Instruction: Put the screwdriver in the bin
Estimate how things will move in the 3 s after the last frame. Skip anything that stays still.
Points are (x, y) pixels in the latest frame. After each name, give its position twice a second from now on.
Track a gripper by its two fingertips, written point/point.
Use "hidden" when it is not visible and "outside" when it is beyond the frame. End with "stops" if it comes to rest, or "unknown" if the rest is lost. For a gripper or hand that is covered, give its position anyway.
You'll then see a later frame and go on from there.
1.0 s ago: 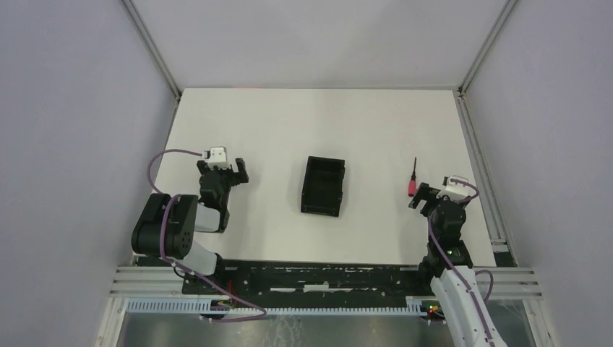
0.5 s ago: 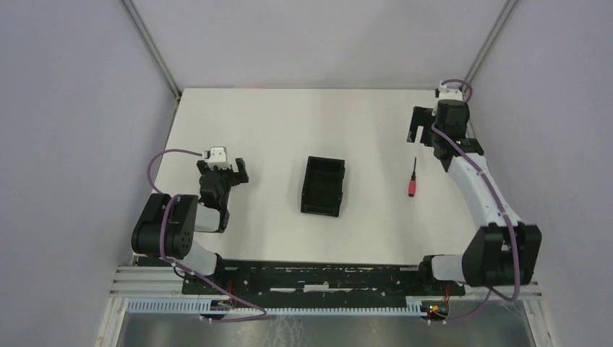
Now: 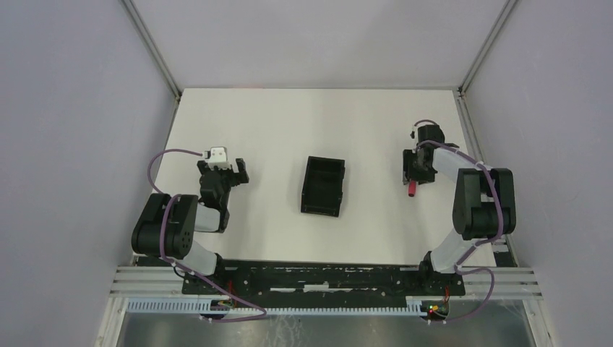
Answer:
red-handled screwdriver: (413, 179) (416, 164) (369, 163) (322, 183) (323, 191) stops
right gripper: (405, 183)/(420, 183) (411, 166)/(422, 166) (366, 164)/(373, 163) (319, 184)/(327, 181) (317, 183)/(330, 180) (327, 180)/(341, 178) (368, 196)/(381, 197)

